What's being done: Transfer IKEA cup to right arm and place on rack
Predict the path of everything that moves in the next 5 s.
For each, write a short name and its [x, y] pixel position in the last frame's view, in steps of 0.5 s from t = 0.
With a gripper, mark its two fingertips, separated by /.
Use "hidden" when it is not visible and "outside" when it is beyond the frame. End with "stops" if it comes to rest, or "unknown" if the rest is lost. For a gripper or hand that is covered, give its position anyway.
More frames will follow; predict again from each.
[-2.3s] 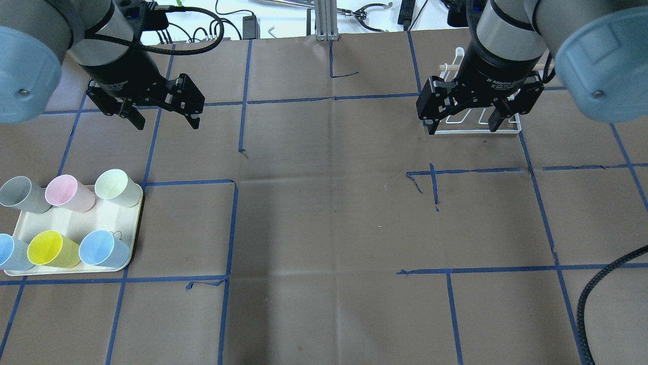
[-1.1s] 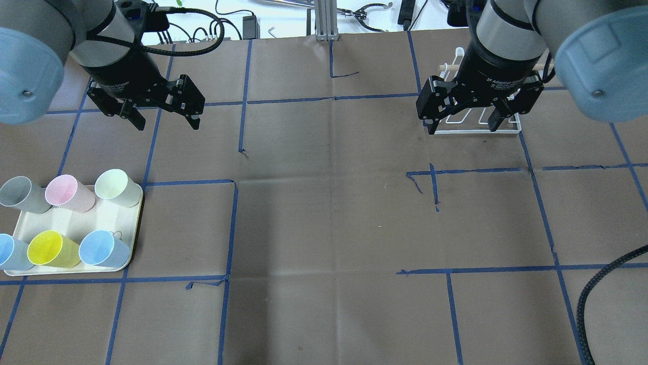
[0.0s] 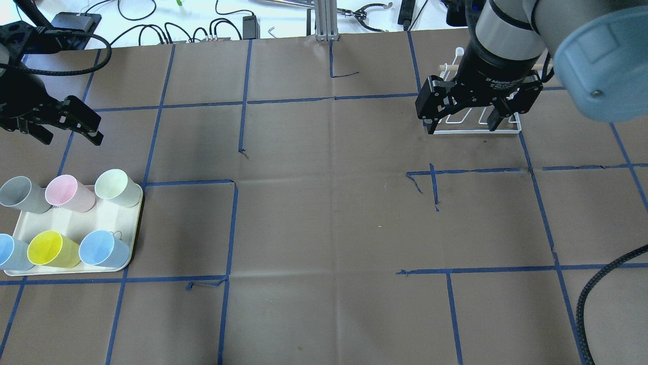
white cup: [118, 189] [118, 189] [118, 189] [118, 189] [118, 189] [118, 189] [113, 190] [92, 171] [97, 135] [118, 93] [163, 51]
robot's left gripper: [53, 140]/[100, 141] [71, 153]/[114, 154] [95, 164]/[134, 165] [111, 180]/[147, 181] [108, 187]/[144, 187] [109, 191]/[139, 190] [119, 190]/[127, 189] [108, 168]/[109, 168] [74, 131]/[75, 131] [105, 88]/[106, 88] [162, 41]/[162, 41]
robot's right gripper: [431, 130]/[486, 128] [431, 129]/[486, 127] [431, 129]/[486, 127] [431, 129]/[486, 127] [431, 130]/[486, 127] [430, 129]/[485, 127] [430, 129]/[485, 127] [429, 130]/[483, 128] [421, 114]/[474, 114] [395, 78]/[444, 88] [367, 62]/[408, 83]

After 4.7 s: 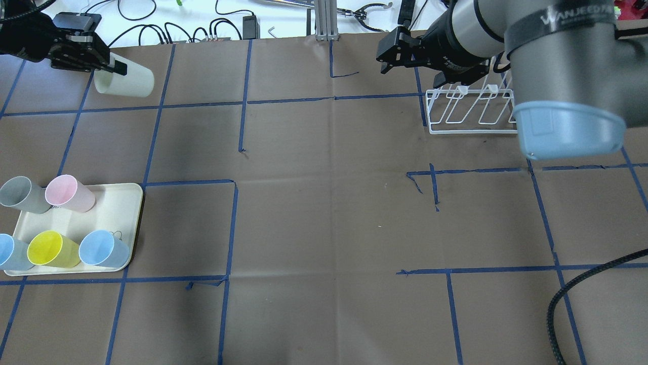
white cup: [125, 79] [182, 37] [228, 25] [255, 57] [289, 88] stops
robot's left gripper: [124, 71]/[125, 71] [180, 30]/[181, 30] [227, 35]/[228, 36] [256, 77]/[257, 78] [287, 105]/[287, 106] stops
robot's right gripper: [385, 69]/[432, 83] [361, 65]/[398, 89] [356, 67]/[376, 105] [368, 68]/[369, 115] [367, 69]/[367, 116] [352, 85]/[352, 130] [340, 87]/[339, 134] [320, 78]/[321, 124] [308, 66]/[311, 113] [301, 63]/[304, 109] [296, 64]/[300, 110]

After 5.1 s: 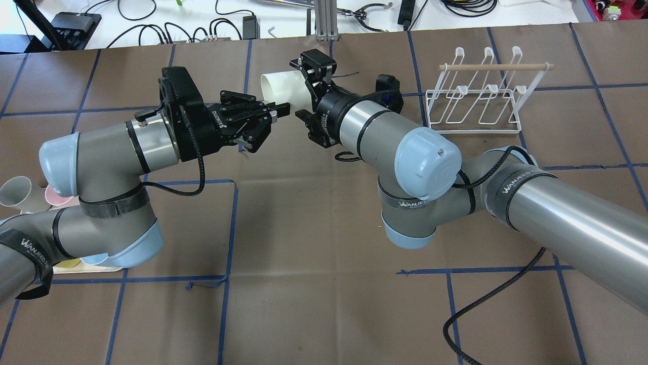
white cup: [291, 90] [290, 89] [290, 88] [290, 88] [294, 79] [331, 62] [378, 45] [427, 30] [450, 18] [461, 30] [459, 45]
robot's left gripper: [289, 106]/[289, 107] [289, 106]/[289, 107] [289, 106]/[290, 107] [281, 94]/[293, 107] [262, 79]/[286, 106] [225, 68]/[250, 91] [183, 69]/[217, 77] [152, 95]/[193, 91] [131, 107]/[180, 100] [125, 123]/[176, 117] [85, 171]/[136, 167]
robot's right gripper: [295, 64]/[299, 109] [293, 66]/[297, 104] [293, 68]/[296, 101] [293, 67]/[296, 101] [296, 58]/[299, 93] [334, 34]/[340, 66] [381, 21]/[398, 43] [424, 10]/[450, 21] outside/[470, 1] [453, 11]/[482, 11] [452, 22]/[480, 23]

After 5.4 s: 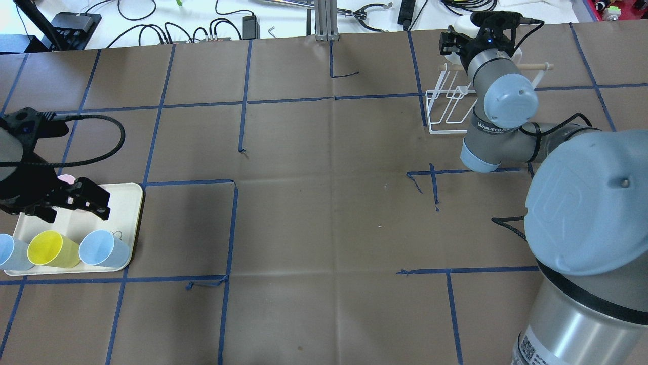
light blue cup: [104, 249] [104, 249] [104, 249] [104, 249] [104, 249] [102, 249] [93, 245] [67, 207] [56, 150] [87, 90] [147, 40]
robot's left gripper: [57, 217]/[107, 214] [44, 246]/[91, 246] [64, 247]/[107, 245] [86, 254]/[126, 249] [93, 255]/[132, 251] [101, 253]/[130, 251] [108, 245]/[109, 245] [80, 211]/[81, 211] [53, 145]/[55, 145] [94, 85]/[95, 85] [148, 34]/[149, 34]
robot's right gripper: [451, 29]/[479, 30] [447, 37]/[483, 38] [449, 23]/[489, 25] outside/[496, 1] outside outside/[445, 16] [400, 2]/[423, 32] [388, 2]/[397, 43] [377, 7]/[377, 54] [380, 17]/[375, 65] [378, 20]/[373, 68]

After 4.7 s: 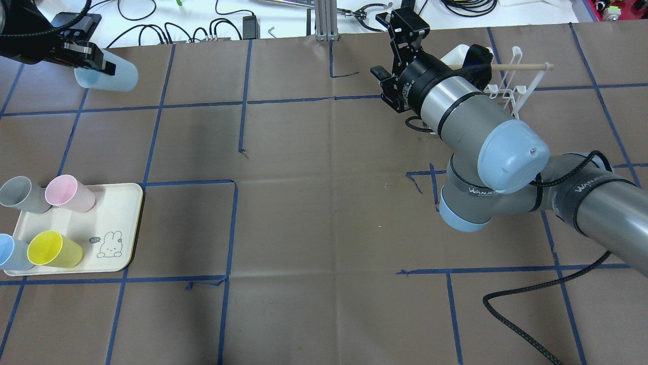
light blue cup: [107, 72] [166, 24] [215, 36] [250, 62] [275, 81] [282, 86] stops
robot's left gripper: [112, 69]/[113, 69] [167, 23]/[168, 23] [217, 38]/[218, 39] [251, 81]/[251, 82] [278, 101]/[279, 102] stops
robot's right gripper: [381, 17]/[375, 66] [373, 21]/[368, 70] [358, 27]/[355, 76] [352, 34]/[350, 82] [336, 43]/[336, 91] [323, 58]/[325, 104] [311, 64]/[314, 111] [301, 61]/[306, 108] [287, 57]/[293, 104] [284, 59]/[290, 104] [283, 64]/[288, 100]

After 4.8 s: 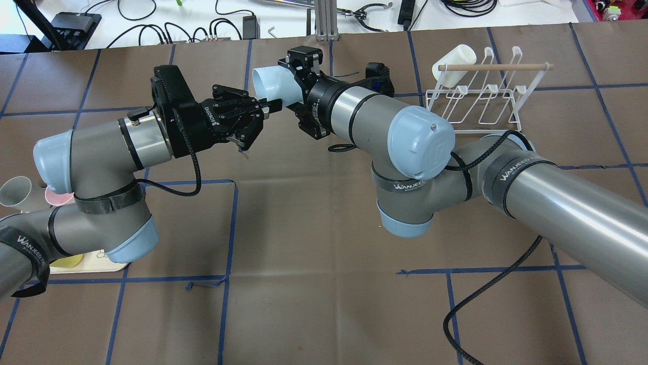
light blue cup: [280, 85] [279, 87] [280, 87] [311, 66] [341, 45] [396, 28] [461, 16] [516, 11] [523, 17] [526, 22] [526, 30]
robot's left gripper: [281, 102]/[282, 103] [280, 100]/[282, 102] [272, 91]/[286, 110] [253, 83]/[276, 113] [207, 72]/[233, 94] [167, 64]/[198, 68] [158, 85]/[197, 78] [141, 109]/[189, 100] [134, 128]/[185, 120] stops
robot's right gripper: [283, 62]/[289, 102] [282, 65]/[287, 99] [282, 64]/[287, 99] [286, 56]/[290, 91] [335, 22]/[340, 56] [398, 1]/[411, 29] outside/[483, 7] outside outside [517, 10]/[546, 8] [512, 22]/[541, 19]

